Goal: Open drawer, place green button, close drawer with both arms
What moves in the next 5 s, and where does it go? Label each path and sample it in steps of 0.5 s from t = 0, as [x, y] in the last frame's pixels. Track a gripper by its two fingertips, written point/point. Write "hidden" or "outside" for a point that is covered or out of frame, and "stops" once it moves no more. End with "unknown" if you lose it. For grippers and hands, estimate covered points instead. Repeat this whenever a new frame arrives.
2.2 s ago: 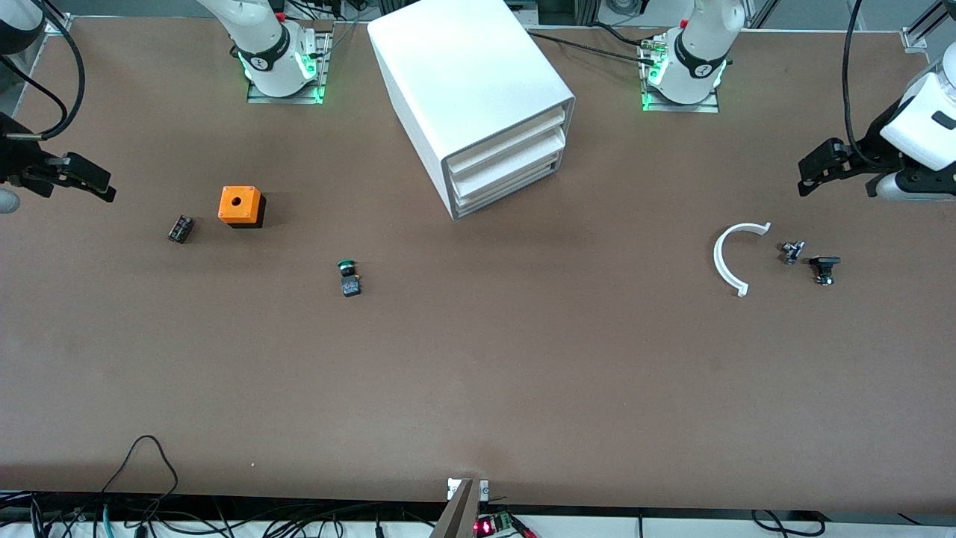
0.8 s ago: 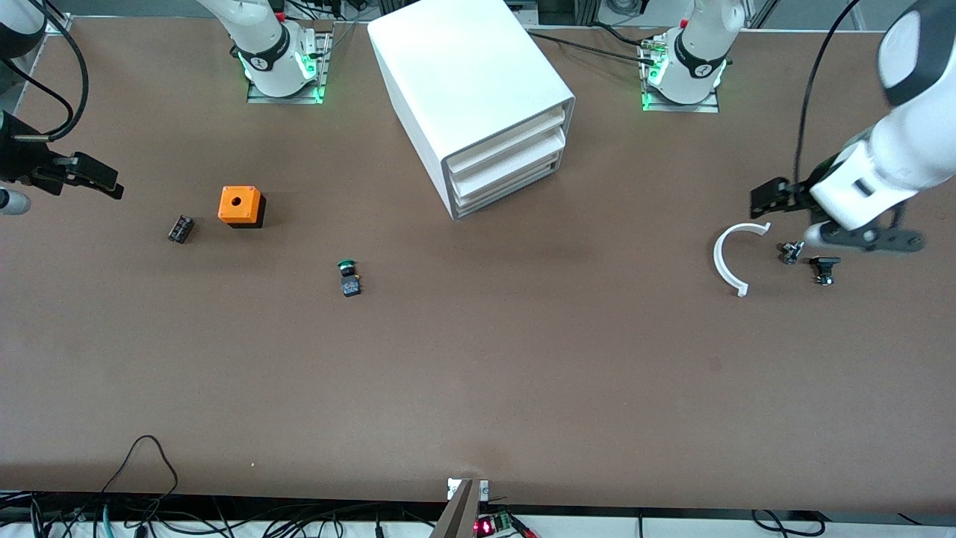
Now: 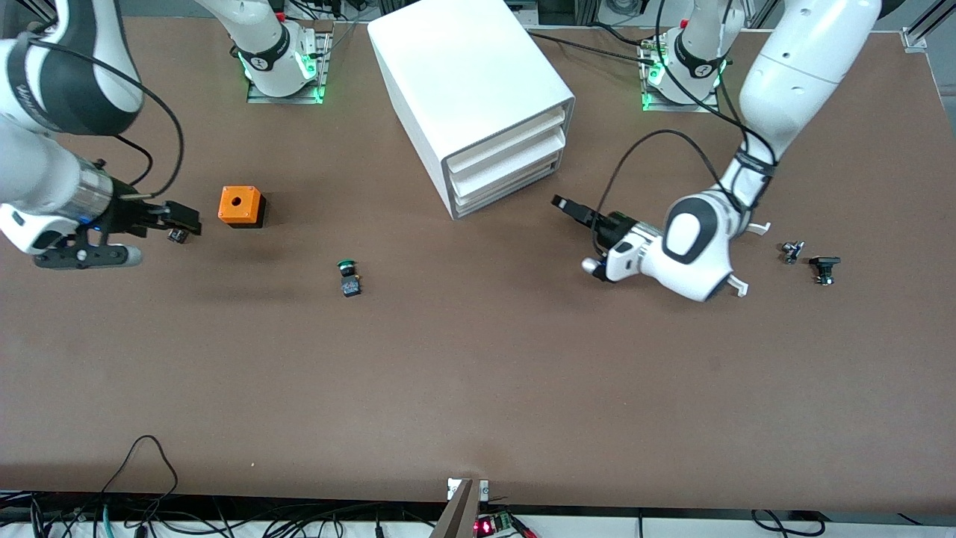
green push button: [350, 278] [350, 278] [350, 278] [350, 278] [350, 278] [350, 278] [350, 278] [349, 278] [353, 279] [391, 266] hidden
white drawer: [487, 145] [487, 145] [487, 145] [510, 184] [530, 217] stops
robot's left gripper: [554, 200]/[573, 210] [511, 165]/[529, 176] [514, 164]/[520, 168] [558, 233]/[561, 235] [585, 269]/[600, 277] [726, 262]/[765, 286] [810, 190]/[874, 198] [811, 194]/[872, 188] [812, 195]/[873, 190] [812, 204]/[872, 199] [826, 205]/[886, 198]
robot's right gripper: [145, 232]/[196, 230] [222, 255]/[268, 247] [276, 273]/[319, 260] [311, 287]/[350, 273] [322, 294]/[359, 281] [334, 292]/[369, 278] [338, 290]/[365, 281] [342, 291]/[357, 286] [340, 297]/[357, 289] [401, 281]/[415, 265] [476, 236]/[479, 217]

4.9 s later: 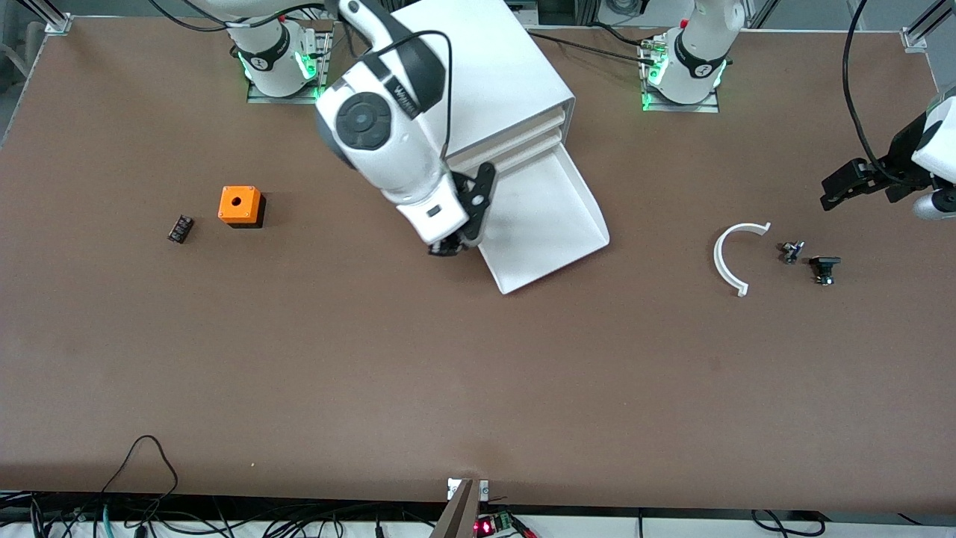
green push button: hidden [506, 206] [510, 210] [517, 216] [521, 219] [521, 217] [521, 217] [521, 217] [518, 208] [509, 188] hidden
white drawer: [530, 217] [530, 217] [530, 217] [530, 217] [530, 217] [530, 217] [530, 217] [530, 217] [526, 208] [506, 173] [487, 145]
robot's left gripper: [825, 205]/[885, 198] [826, 205]/[885, 198] [825, 205]/[885, 198] [824, 205]/[884, 198] [821, 205]/[881, 198] [812, 211]/[872, 205] [685, 271]/[734, 264] [603, 311]/[639, 294] [544, 278]/[574, 257] [521, 227]/[555, 211] [497, 196]/[533, 185]
robot's right gripper: [463, 247]/[468, 228] [512, 214]/[509, 195] [524, 214]/[519, 197] [532, 219]/[527, 203] [533, 225]/[526, 204] [526, 248]/[527, 207] [430, 289]/[459, 246] [311, 289]/[364, 287] [172, 275]/[220, 298] [62, 248]/[112, 273] [42, 225]/[100, 236]

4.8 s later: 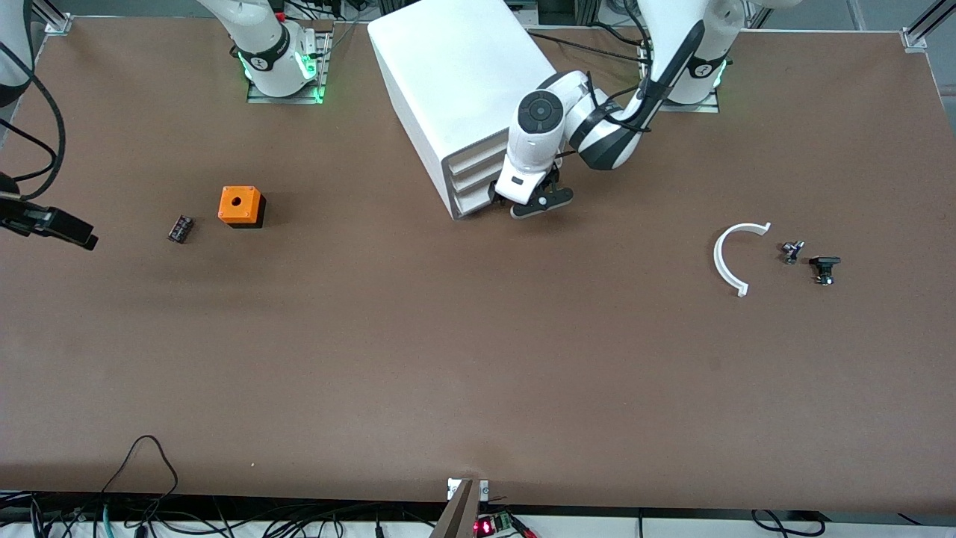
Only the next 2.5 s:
robot's left gripper: [501, 201]/[537, 189] [504, 214]/[540, 201] [650, 260]/[690, 246] [814, 193]/[869, 190] [812, 182]/[874, 181] [809, 201]/[870, 200]
robot's right gripper: [33, 231]/[92, 244] [37, 223]/[96, 233] [36, 223]/[95, 232] [43, 192]/[101, 201] [54, 180]/[110, 188] [49, 177]/[107, 184]

